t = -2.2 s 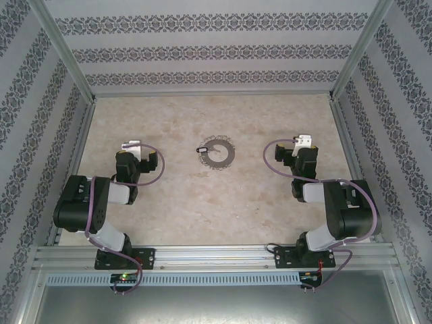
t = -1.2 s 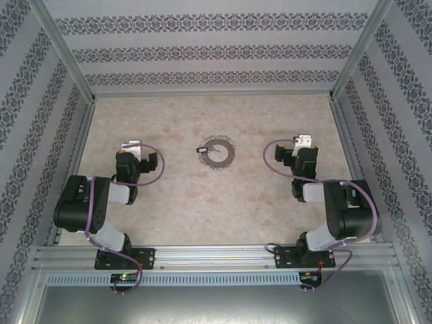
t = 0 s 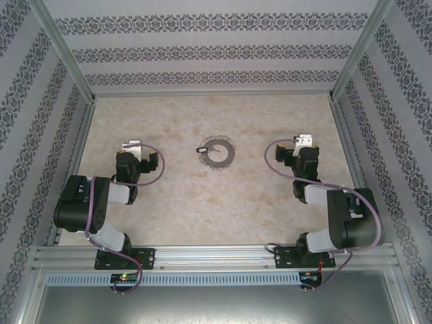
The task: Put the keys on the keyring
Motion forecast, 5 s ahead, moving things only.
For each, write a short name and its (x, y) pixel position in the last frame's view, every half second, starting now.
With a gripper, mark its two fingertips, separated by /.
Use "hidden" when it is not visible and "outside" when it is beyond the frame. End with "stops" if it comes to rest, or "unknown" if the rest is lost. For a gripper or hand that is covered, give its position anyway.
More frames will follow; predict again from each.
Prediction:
robot's left gripper: (129, 151)/(152, 152) (125, 142)/(149, 141) (149, 139)/(169, 136) (175, 151)/(194, 148) (180, 150)/(197, 147) (182, 150)/(197, 147) (182, 149)/(197, 146) (182, 147)/(197, 145) (181, 147)/(196, 145) (181, 147)/(195, 145) (195, 145)/(205, 155)
robot's right gripper: (283, 144)/(306, 146) (286, 145)/(311, 146) (272, 140)/(296, 141) (237, 134)/(256, 131) (228, 141)/(240, 138) (231, 143)/(238, 141) (231, 143)/(234, 142) (228, 144)/(232, 142) (227, 144)/(227, 144) (226, 144)/(226, 144) (220, 141)/(220, 141)

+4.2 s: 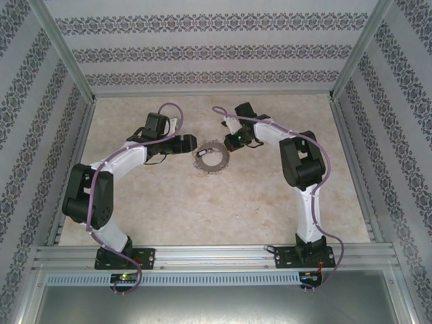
metal disc with small keyrings: (211, 157) (212, 158) (213, 159) (214, 161) (213, 166) (210, 175) (202, 192) stops
key with black tag: (205, 152) hidden hidden hidden hidden (215, 153) (215, 153) (215, 153) (215, 153) hidden (215, 153)
robot's left gripper: (181, 146)/(196, 144) (182, 147)/(196, 147) (195, 145)/(204, 156) (202, 141)/(207, 152) (209, 144)/(213, 151) (210, 148)/(210, 148) (207, 148)/(207, 148) (183, 153)/(191, 157) (182, 158)/(190, 160) (182, 158)/(189, 159) (180, 154)/(187, 157)
robot's right gripper: (227, 146)/(227, 146) (224, 140)/(224, 140) (219, 139)/(219, 139) (214, 144)/(214, 144) (212, 147)/(212, 147) (213, 147)/(213, 147) (220, 158)/(225, 148) (221, 164)/(231, 157) (211, 173)/(219, 168) (215, 180)/(220, 173) (219, 171)/(222, 161)

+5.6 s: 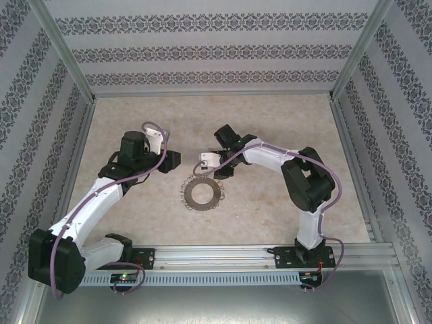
metal disc with small keyrings: (202, 192) (201, 192) (199, 195) (196, 198) (196, 198) (196, 198) (195, 198) (196, 198) (196, 197) (196, 196) (202, 186)
robot's right gripper: (215, 175)/(215, 169) (217, 179)/(217, 173) (216, 180)/(216, 174) (214, 185)/(213, 179) (211, 187)/(210, 180) (211, 188)/(210, 183) (209, 188)/(209, 186) (208, 186)/(208, 186) (209, 187)/(209, 185) (208, 183)/(208, 183) (207, 174)/(207, 174)

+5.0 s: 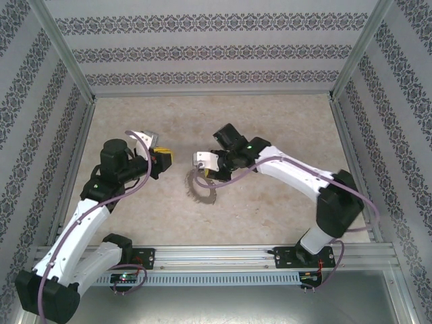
metal disc with small keyrings: (202, 186) (203, 184) (205, 181) (209, 178) (209, 175) (207, 176) (214, 175) (211, 176) (205, 179) stops
robot's left gripper: (170, 151)/(174, 154) (180, 154)/(183, 163) (198, 158)/(199, 168) (200, 160)/(202, 168) (204, 160)/(205, 166) (205, 161)/(206, 163) stops
robot's right gripper: (207, 174)/(207, 174) (207, 159)/(207, 159) (207, 158)/(207, 158) (207, 159)/(207, 159) (207, 160)/(207, 160) (206, 161)/(206, 161) (208, 162)/(208, 161) (208, 167)/(208, 159) (213, 168)/(213, 161) (211, 165)/(211, 158) (210, 165)/(210, 160)

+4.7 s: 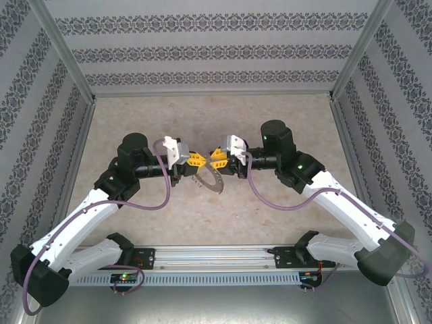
metal disc with small keyrings: (208, 177) (207, 179) (207, 181) (210, 182) (211, 182) (211, 183) (211, 183) (211, 183) (211, 183) (200, 182) (189, 182)
robot's left gripper: (206, 162)/(206, 162) (206, 162)/(206, 163) (205, 162)/(206, 167) (204, 164)/(205, 168) (205, 163)/(206, 169) (204, 161)/(205, 170) (207, 163)/(208, 169) (209, 166)/(209, 169) (209, 166)/(209, 166) (201, 167)/(201, 168) (187, 168)/(187, 169)
robot's right gripper: (211, 164)/(211, 159) (210, 164)/(210, 162) (210, 166)/(210, 166) (211, 169)/(211, 169) (213, 170)/(213, 170) (212, 168)/(212, 168) (212, 168)/(212, 168) (211, 168)/(211, 168) (211, 169)/(211, 162) (222, 146)/(227, 135) (211, 142)/(217, 136)

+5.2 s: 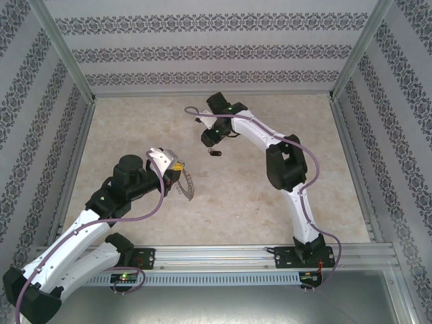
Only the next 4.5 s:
key with black tag: (215, 153) (213, 154) (211, 155) (214, 158) (217, 165) (221, 179) (221, 185) stops
robot's right gripper: (206, 142)/(212, 137) (209, 152)/(214, 148) (211, 152)/(213, 150) (215, 154)/(215, 154) (219, 164)/(219, 164) (224, 177)/(224, 177) (218, 180)/(220, 179) (215, 180)/(219, 177) (212, 181)/(216, 171) (214, 183)/(216, 175)

